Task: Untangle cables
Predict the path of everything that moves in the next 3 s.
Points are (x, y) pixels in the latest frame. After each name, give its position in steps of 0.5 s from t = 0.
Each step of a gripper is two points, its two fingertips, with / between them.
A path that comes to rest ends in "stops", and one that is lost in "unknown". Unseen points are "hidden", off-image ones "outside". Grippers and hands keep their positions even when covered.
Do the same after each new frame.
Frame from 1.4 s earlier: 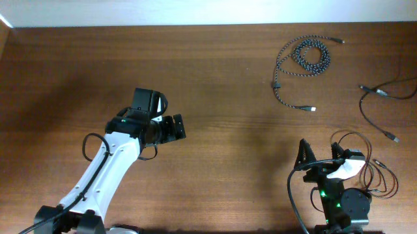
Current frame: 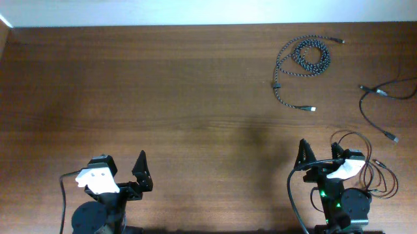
robot's left gripper: (106, 156)/(143, 152) (97, 154)/(133, 146) (123, 140)/(158, 145) stops
robot's right gripper: (303, 140)/(332, 144) (303, 140)/(332, 144) (303, 140)/(332, 144) (303, 140)/(332, 144) (306, 140)/(338, 144) stops

